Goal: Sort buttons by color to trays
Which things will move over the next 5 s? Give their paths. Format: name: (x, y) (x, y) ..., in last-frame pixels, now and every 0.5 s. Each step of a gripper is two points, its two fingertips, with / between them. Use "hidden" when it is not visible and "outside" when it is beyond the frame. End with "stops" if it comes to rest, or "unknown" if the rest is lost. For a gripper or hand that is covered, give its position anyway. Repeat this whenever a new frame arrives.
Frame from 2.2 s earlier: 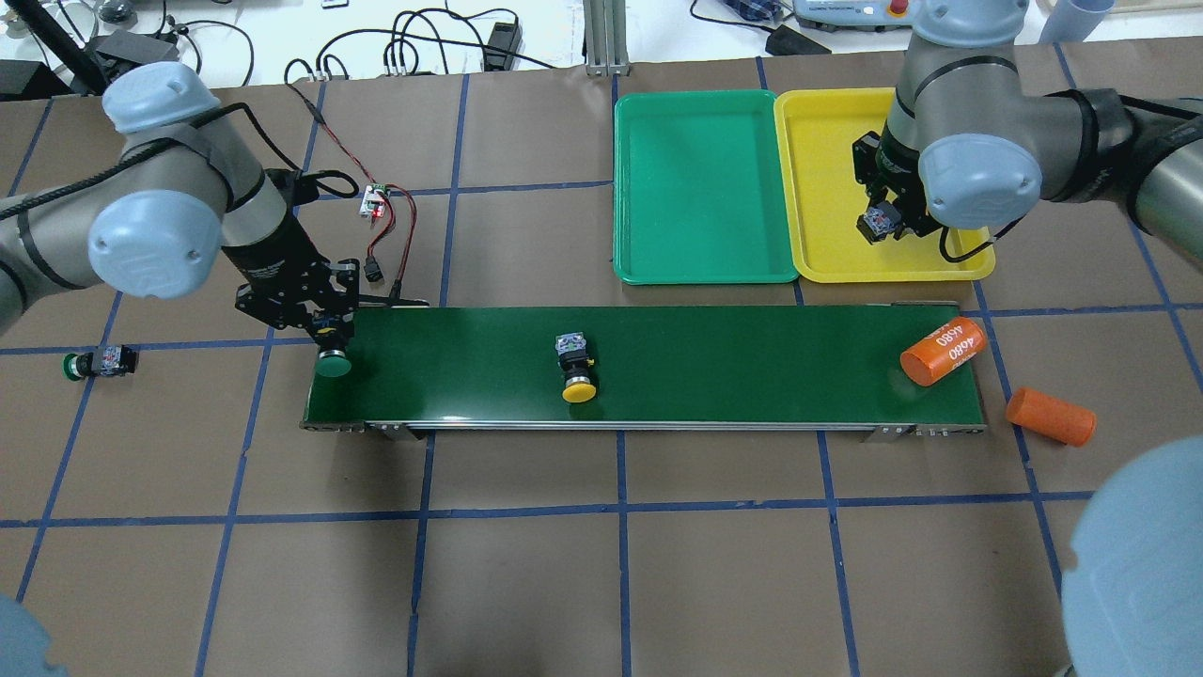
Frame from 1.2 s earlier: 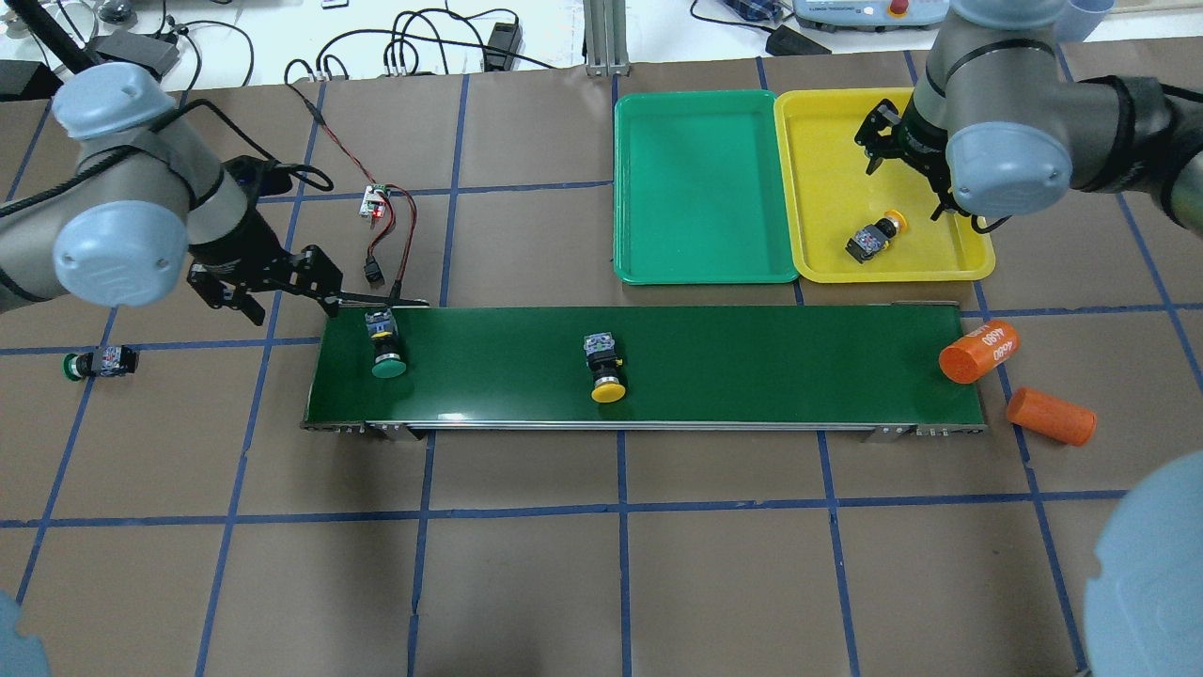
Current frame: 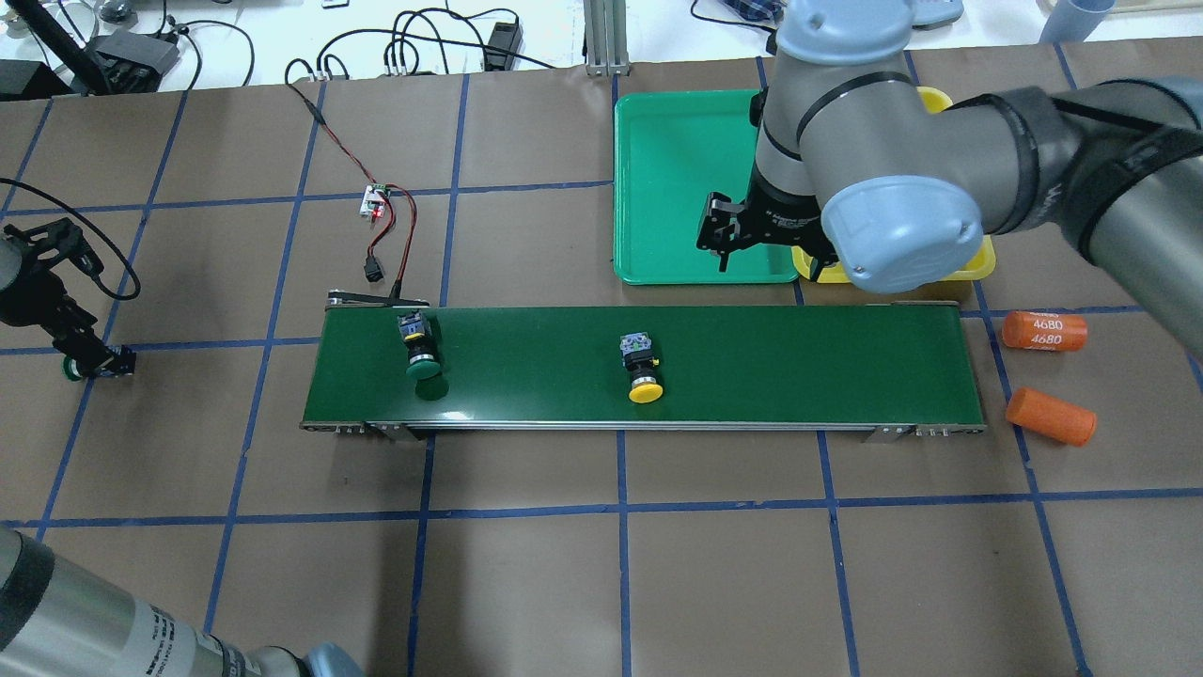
green push button with yellow-marked body: (419, 346) (432, 346) (445, 346) (460, 346) (474, 346) (488, 346) (501, 346) (514, 346) (528, 346) (542, 346) (555, 346)
green push button with black body: (102, 361) (105, 357) (108, 353) (195, 326) (307, 314) (360, 339) (375, 342) (389, 346) (404, 348) (418, 348) (431, 348)
yellow push button: (641, 367) (656, 367) (670, 367) (684, 367) (696, 367) (705, 362) (712, 301) (718, 240) (751, 191) (829, 164) (840, 180)
robot's left gripper: (92, 325)/(120, 363) (102, 347)/(127, 382) (106, 356)/(126, 374) (177, 317)/(209, 322) (320, 311)/(361, 302) (354, 342)/(395, 330) (345, 345)/(410, 325) (327, 287)/(404, 267) (309, 223)/(399, 206) (302, 229)/(392, 212) (299, 222)/(390, 204)
robot's right gripper: (730, 264)/(813, 274) (691, 303)/(768, 305) (642, 309)/(715, 304) (647, 326)/(718, 318) (660, 351)/(730, 344) (689, 366)/(726, 363) (706, 339)/(739, 336) (720, 232)/(752, 231) (720, 184)/(750, 179) (815, 159)/(845, 155) (838, 161)/(886, 157)

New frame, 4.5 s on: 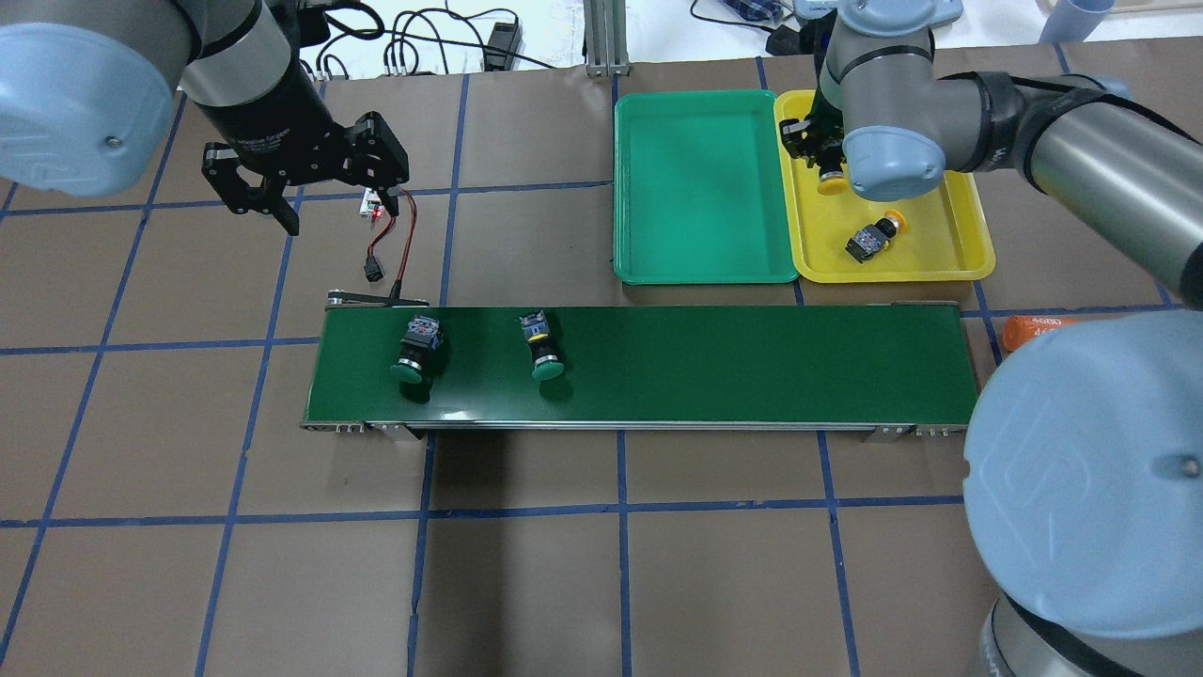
green push button with yellow-marked body: (541, 346) (555, 346) (569, 346) (583, 346) (596, 346) (609, 346) (622, 346) (637, 346) (652, 346) (665, 346) (677, 346)
green push button with black body: (417, 348) (431, 348) (445, 348) (459, 348) (472, 348) (484, 348) (497, 348) (511, 348) (525, 348) (538, 348) (550, 348)
yellow push button: (829, 164) (840, 179) (850, 194) (850, 194) (850, 194) (850, 194) hidden hidden hidden hidden hidden
robot's left gripper: (302, 229)/(392, 212) (299, 222)/(390, 204) (299, 215)/(390, 197) (290, 216)/(383, 200) stops
robot's right gripper: (814, 159)/(844, 155) (838, 161)/(885, 157) (840, 145)/(915, 138) (862, 165)/(954, 155) (812, 212)/(902, 199) (802, 244)/(890, 231) (781, 254)/(868, 242) (748, 273)/(833, 259) (724, 280)/(804, 269) (691, 304)/(766, 294) (662, 326)/(735, 319)

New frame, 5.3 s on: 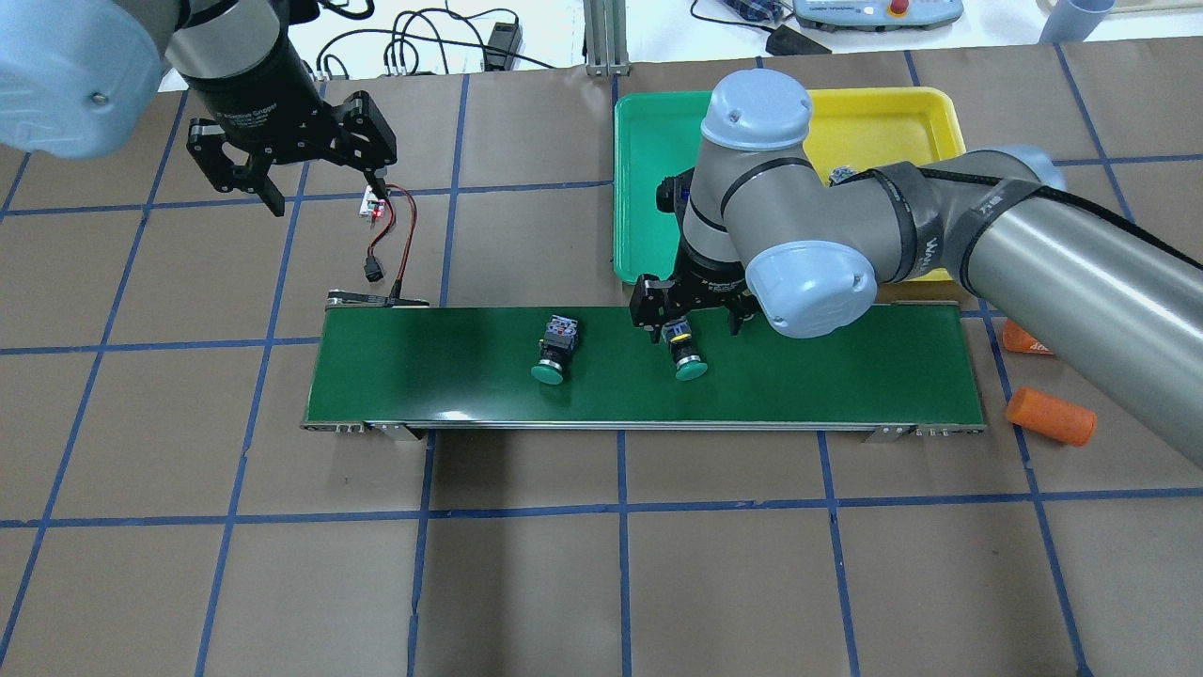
green push button with yellow-marked body: (684, 346) (700, 339) (715, 289) (724, 236) (728, 195) (729, 219) (729, 229) (729, 229) hidden hidden hidden
green push button with black body: (556, 348) (570, 348) (585, 348) (600, 348) (613, 348) (627, 348) (639, 348) (649, 348) (667, 350) (682, 350) (697, 350)
robot's right gripper: (659, 342)/(729, 335) (683, 353)/(709, 351) (691, 316)/(716, 313) (711, 217)/(736, 215) (722, 198)/(744, 196) (719, 222)/(753, 220) (715, 202)/(784, 198) (740, 239)/(821, 237) (734, 276)/(815, 277) (712, 300)/(790, 302) (687, 308)/(760, 314)

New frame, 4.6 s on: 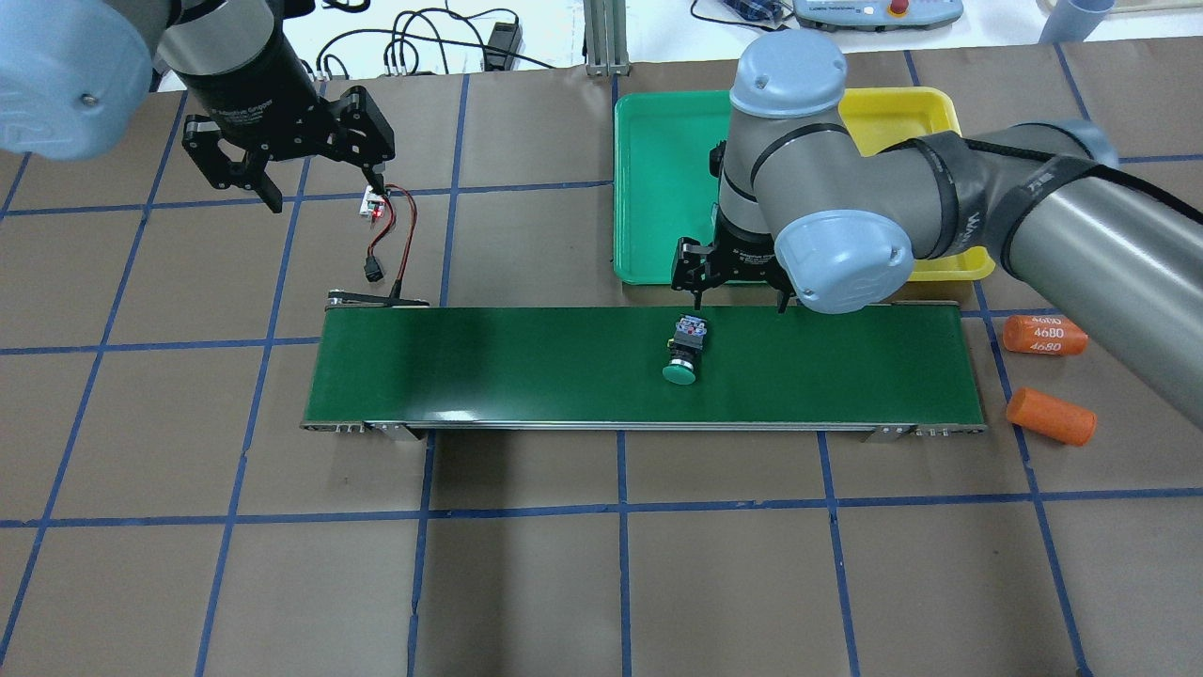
green push button with black body: (686, 350) (701, 350) (715, 346) (723, 308) (727, 259) (711, 199) (697, 200) (694, 204) stops
robot's right gripper: (702, 302)/(779, 306) (686, 311)/(758, 317) (684, 324)/(750, 332) (704, 332)/(736, 336) (714, 240)/(747, 243) (691, 180)/(720, 181) (678, 181)/(720, 181) (710, 158)/(783, 160) (798, 217)/(889, 219) (850, 302)/(951, 302) (868, 281)/(971, 284)

